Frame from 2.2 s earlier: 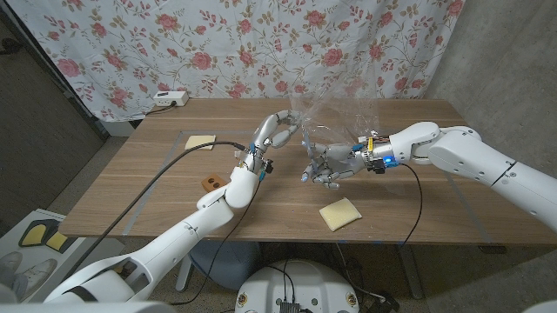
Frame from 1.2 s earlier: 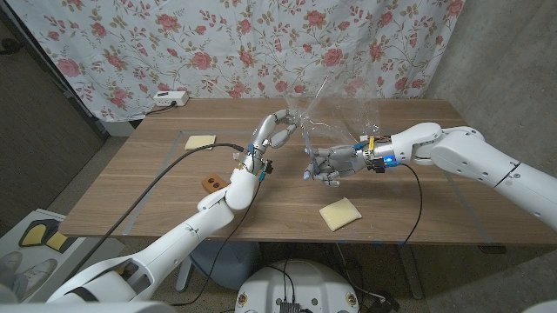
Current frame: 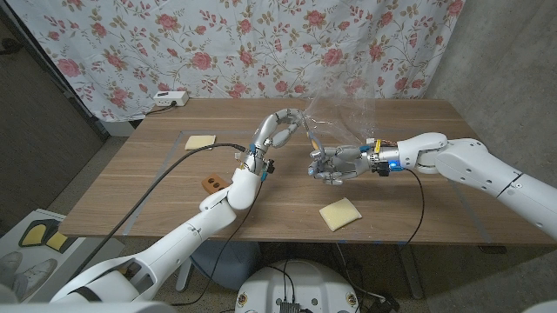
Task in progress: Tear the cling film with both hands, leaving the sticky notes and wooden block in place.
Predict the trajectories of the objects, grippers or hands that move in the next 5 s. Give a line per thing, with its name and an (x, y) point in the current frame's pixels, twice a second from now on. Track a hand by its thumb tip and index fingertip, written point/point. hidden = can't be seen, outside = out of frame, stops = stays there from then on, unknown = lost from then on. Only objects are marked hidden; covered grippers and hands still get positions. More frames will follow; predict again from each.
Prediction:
clear cling film: (340, 104) (341, 103) (342, 102) (343, 101) (342, 102) (340, 105) (340, 110) (338, 114) stops
right robot hand: (312, 155)/(311, 174) (313, 153)/(312, 173) (312, 154)/(310, 174) (311, 154)/(309, 175) (311, 153)/(308, 174) (313, 149)/(308, 174) (315, 142)/(308, 175) (316, 137)/(308, 175) (317, 140)/(308, 176) (318, 141)/(310, 178) (322, 139)/(312, 178)

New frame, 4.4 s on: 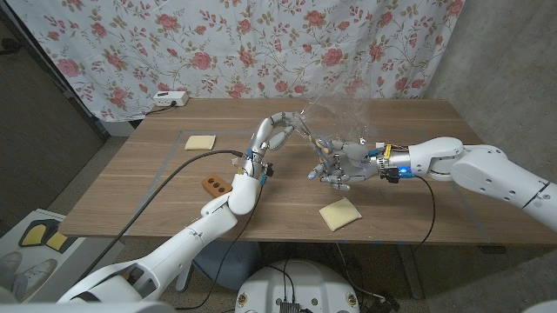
clear cling film: (335, 115) (336, 116) (335, 118) (336, 121) (337, 125) (338, 127) (339, 129) (340, 131) (342, 133) stops
grey and orange scissors: (322, 149) (323, 149) (327, 147) (337, 145) (347, 142) (348, 143) (349, 144) (351, 147) stops
left robot hand: (293, 127)/(301, 126) (292, 127)/(299, 124) (291, 128)/(298, 125) (293, 128)/(299, 124) (296, 128)/(301, 123) (296, 129)/(302, 124) (297, 131)/(302, 126) (297, 132)/(302, 126) (300, 132)/(305, 126) (304, 134)/(310, 129) (305, 136)/(312, 131)
right robot hand: (318, 141)/(310, 177) (320, 140)/(312, 178) (327, 137)/(316, 177) (337, 134)/(326, 176) (346, 132)/(336, 175) (345, 133)/(337, 177) (344, 134)/(338, 179) (345, 138)/(340, 182) (344, 143)/(340, 185) (343, 145)/(342, 187) (342, 146)/(343, 187)

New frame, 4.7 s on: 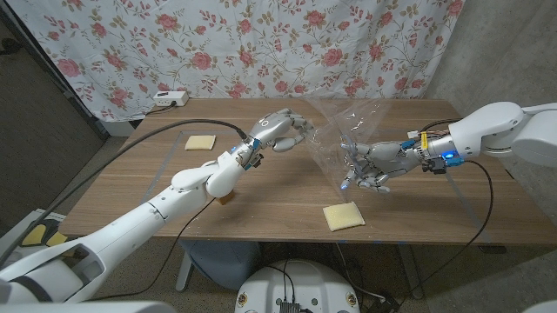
robot's left hand: (307, 134) (307, 135) (307, 139) (306, 140) (307, 141) (309, 142) (310, 142) (313, 144) (312, 144) (307, 137) (306, 131)

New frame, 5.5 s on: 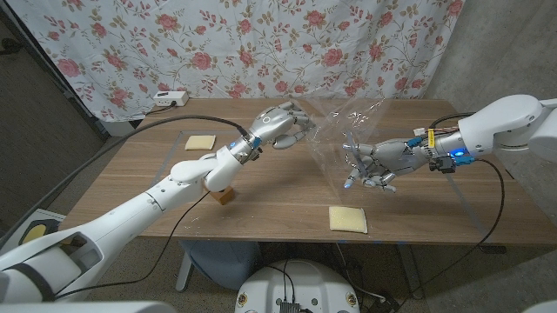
left robot hand: (307, 131)/(314, 126) (313, 136)/(320, 130) (314, 137)/(321, 132) (313, 140)/(320, 135) (312, 141)/(319, 136) (311, 141)/(318, 136) (310, 141)/(317, 136) (310, 141)/(317, 136) (309, 143)/(315, 138) (307, 143)/(313, 138) (303, 142)/(310, 136)

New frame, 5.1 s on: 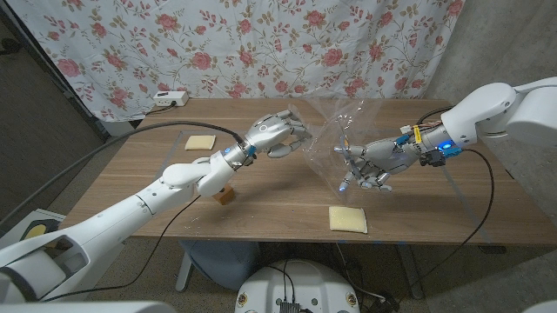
grey and orange scissors: (348, 150) (350, 151) (352, 152) (350, 151) (346, 153) (340, 157) stops
left robot hand: (303, 142)/(310, 136) (303, 140)/(310, 135) (305, 139)/(312, 134) (307, 142)/(314, 136) (307, 144)/(314, 139) (305, 149)/(313, 143) (303, 152)/(311, 147) (301, 155)/(309, 151) (299, 153)/(307, 149) (299, 144)/(307, 139) (303, 137)/(310, 131)
right robot hand: (335, 149)/(341, 190) (339, 150)/(345, 191) (339, 151)/(346, 191) (337, 150)/(342, 190) (332, 151)/(339, 193) (326, 157)/(335, 199) (325, 159)/(335, 201) stops

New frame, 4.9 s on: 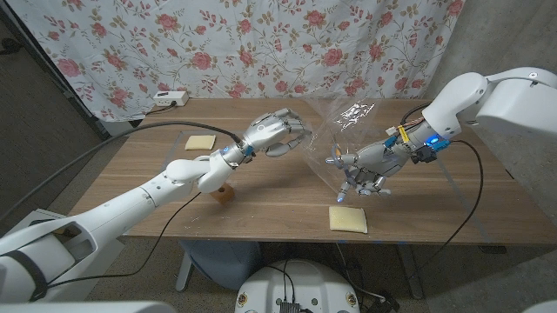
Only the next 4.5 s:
clear cling film: (339, 139) (342, 137) (344, 135) (346, 132) (348, 129) (351, 122) (349, 116) (347, 110) stops
left robot hand: (303, 138)/(310, 132) (304, 134)/(311, 126) (305, 129)/(311, 120) (309, 127)/(314, 117) (317, 124)/(320, 116) (321, 123)/(325, 114) (313, 121)/(317, 113) (305, 119)/(309, 112) (302, 120)/(306, 112) (301, 121)/(305, 114)

